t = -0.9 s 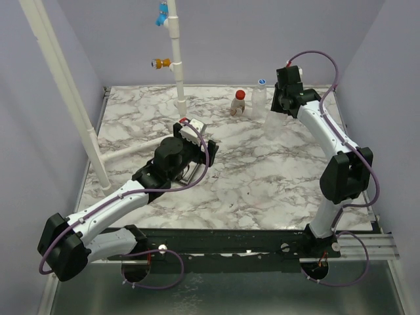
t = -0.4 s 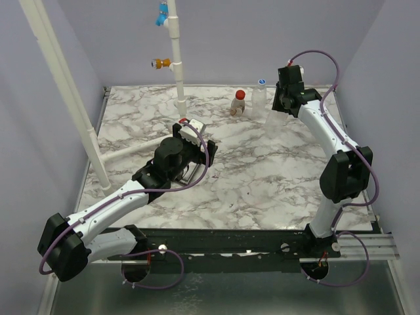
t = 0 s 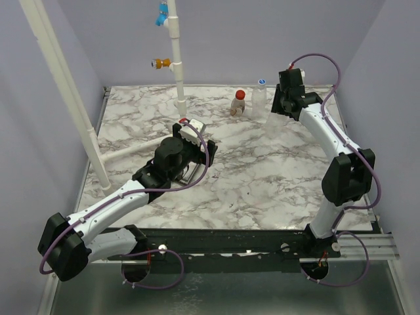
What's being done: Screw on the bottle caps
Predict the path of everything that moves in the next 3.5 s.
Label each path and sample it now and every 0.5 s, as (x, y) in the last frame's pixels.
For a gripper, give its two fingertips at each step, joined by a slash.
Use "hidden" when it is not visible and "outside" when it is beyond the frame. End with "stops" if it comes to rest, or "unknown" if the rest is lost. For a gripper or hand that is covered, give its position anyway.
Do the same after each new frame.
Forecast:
robot's left gripper: (195, 135)/(217, 146) (195, 135)/(217, 146) (195, 135)/(217, 146) (195, 135)/(217, 146) (195, 135)/(217, 146) (195, 135)/(217, 146) (195, 135)/(217, 146) (193, 126)/(218, 129)
robot's right gripper: (278, 109)/(288, 111) (277, 110)/(288, 112) (277, 110)/(288, 112) (276, 109)/(288, 111) (276, 109)/(287, 111) (276, 109)/(287, 111) (275, 107)/(290, 110) (276, 100)/(299, 106)

